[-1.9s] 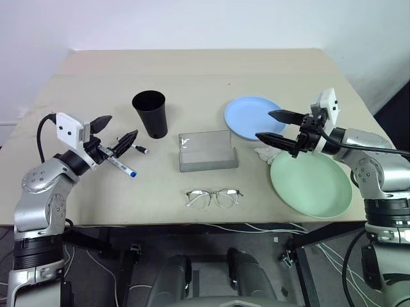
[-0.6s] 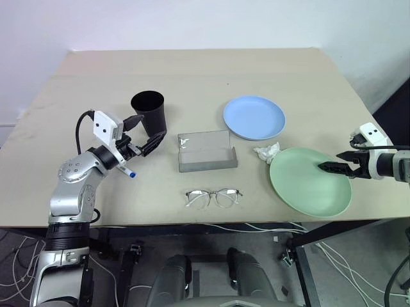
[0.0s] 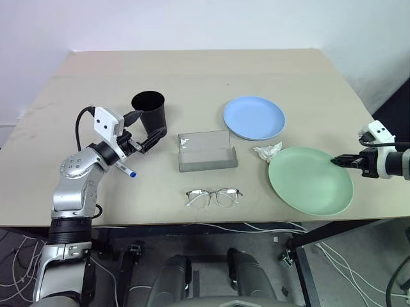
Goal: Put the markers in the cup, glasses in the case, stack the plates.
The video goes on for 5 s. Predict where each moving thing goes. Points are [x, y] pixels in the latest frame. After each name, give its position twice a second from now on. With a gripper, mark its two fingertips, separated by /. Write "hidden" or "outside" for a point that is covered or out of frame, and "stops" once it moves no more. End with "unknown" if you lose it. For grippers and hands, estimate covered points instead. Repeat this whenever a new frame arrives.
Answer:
green plate: [311, 181] [304, 122] [277, 104] [256, 112] [252, 114] stops
crumpled white tissue: [268, 152] [269, 152] [271, 153] [268, 152] [265, 151] [264, 150] [268, 152] [265, 150] [263, 148] [259, 135] [254, 109]
left gripper: [143, 111]/[165, 127] [144, 111]/[166, 127] [144, 111]/[165, 127] [142, 113]/[164, 129] [141, 114]/[164, 130] [141, 113]/[163, 129] [136, 114]/[160, 130] [136, 113]/[160, 129] [135, 113]/[159, 129] [136, 115]/[160, 131] [142, 130]/[164, 146]
right gripper: [334, 159]/[331, 161] [336, 105]/[333, 107] [311, 92]/[309, 95] [286, 101]/[284, 104] [280, 103]/[279, 106] [275, 101]/[271, 106] [272, 111]/[258, 120] [269, 125]/[259, 132] [266, 139]/[260, 144] [262, 136]/[259, 140] [254, 113]/[252, 117]

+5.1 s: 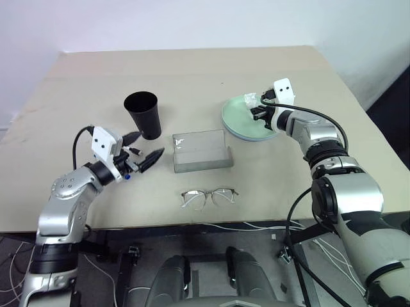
crumpled white tissue: [253, 104] [247, 107] [241, 114] [241, 114] [243, 114] [244, 114] [245, 114] hidden hidden hidden [240, 113]
eyeglasses: [209, 198] [206, 198] [206, 198] [206, 198] [208, 198] [208, 198] [206, 188] [195, 152] [198, 155] [201, 159] [201, 159]
left gripper: [143, 132]/[165, 148] [151, 164]/[164, 185] [148, 164]/[161, 187] [149, 159]/[162, 181] [153, 160]/[165, 183] [154, 163]/[166, 186] [154, 163]/[166, 187] [151, 161]/[163, 184] [148, 161]/[161, 184] [144, 162]/[159, 184] [144, 160]/[159, 183]
right gripper: [252, 109]/[250, 112] [249, 105]/[243, 109] [238, 95]/[227, 104] [208, 165]/[208, 182] [202, 185]/[205, 203] [204, 191]/[207, 199] [203, 183]/[204, 187] [196, 144]/[196, 149] [197, 149]/[197, 153] [199, 153]/[199, 157] [199, 154]/[199, 157]

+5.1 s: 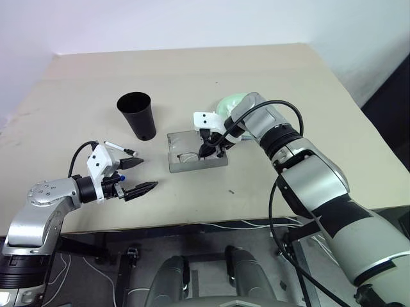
eyeglasses: [201, 159] [201, 161] [201, 161] [201, 161] [199, 163] [195, 168] stops
gray glasses case: [197, 151] [197, 154] [197, 154] [197, 154] [196, 155] [192, 161] [191, 164] stops
left gripper: [144, 160]/[159, 182] [147, 161]/[160, 183] [147, 160]/[161, 182] [147, 159]/[161, 182] [147, 162]/[161, 184] [147, 161]/[162, 183] [147, 158]/[162, 180] [143, 155]/[159, 177] stops
right gripper: [199, 153]/[199, 157] [188, 132]/[186, 154] [194, 117]/[192, 131] [208, 116]/[210, 123] [211, 127]/[213, 133] [209, 139]/[210, 142] [198, 146]/[198, 150] [190, 161]/[190, 164] [196, 136]/[196, 139] [201, 134]/[201, 138] [204, 148]/[205, 151]

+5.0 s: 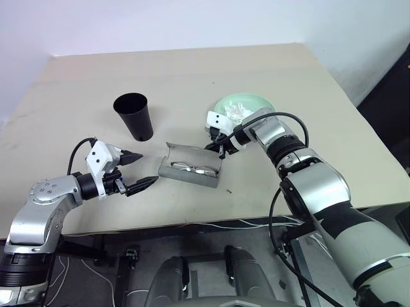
left gripper: [143, 155]/[159, 177] [143, 154]/[159, 175] [144, 153]/[159, 174] [144, 152]/[160, 173] [144, 148]/[159, 169] [130, 138]/[147, 159] [127, 136]/[145, 157] [122, 135]/[141, 157] [104, 138]/[123, 161] [86, 140]/[105, 165] [81, 143]/[93, 170]
right gripper: [204, 148]/[205, 151] [197, 156]/[198, 159] [195, 163]/[195, 167] [192, 170]/[193, 173] [191, 171]/[192, 175] [192, 159]/[192, 162] [192, 152]/[192, 155] [194, 139]/[194, 144] [197, 126]/[194, 137] [201, 113]/[195, 130] [204, 108]/[197, 127]

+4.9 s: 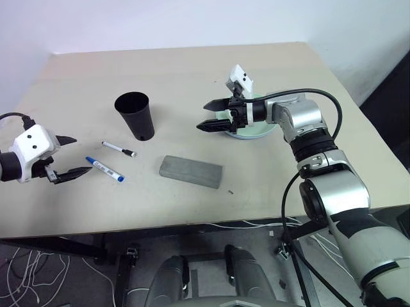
green plate: [245, 114] [245, 114] [248, 115] [250, 116] stops
blue-capped white marker: [104, 169] [104, 169] [108, 168] [99, 177] [110, 166] [100, 151] [92, 126] [89, 94] [92, 47] [126, 62] [137, 85]
left gripper: [78, 140]/[92, 168] [97, 153]/[95, 181] [107, 160]/[100, 187] [105, 175]/[104, 180] [116, 162]/[117, 168] [102, 144]/[106, 150] [92, 119]/[97, 124] [88, 88]/[94, 91] [89, 42]/[95, 42] [123, 56]/[129, 56] [133, 74]/[141, 76]
right gripper: [203, 107]/[196, 127] [207, 111]/[200, 129] [211, 111]/[203, 129] [211, 113]/[203, 132] [208, 108]/[201, 129] [210, 100]/[204, 124] [208, 102]/[204, 126] [210, 101]/[204, 124] [214, 97]/[206, 120] [217, 97]/[208, 119] [219, 99]/[210, 122]

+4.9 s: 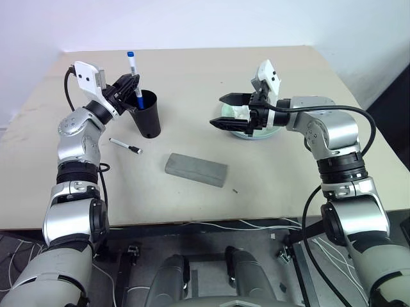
blue-capped white marker: [136, 80] [144, 106] [144, 118] [149, 117] [148, 116] [150, 116] stops
left gripper: [133, 74]/[140, 75] [133, 75]/[147, 81] [117, 71]/[142, 85] [73, 98]/[97, 123] [131, 132]/[134, 160] [130, 136]/[129, 163] [132, 143]/[132, 161] [133, 149]/[134, 156] [132, 138]/[133, 158] [143, 135]/[144, 159] [143, 146]/[145, 157]
right gripper: [219, 99]/[209, 122] [220, 100]/[211, 123] [220, 100]/[211, 123] [216, 102]/[209, 126] [218, 100]/[209, 123] [225, 103]/[215, 124] [227, 104]/[217, 124] [228, 105]/[217, 125] [228, 105]/[217, 125] [229, 105]/[218, 125] [232, 106]/[220, 125]

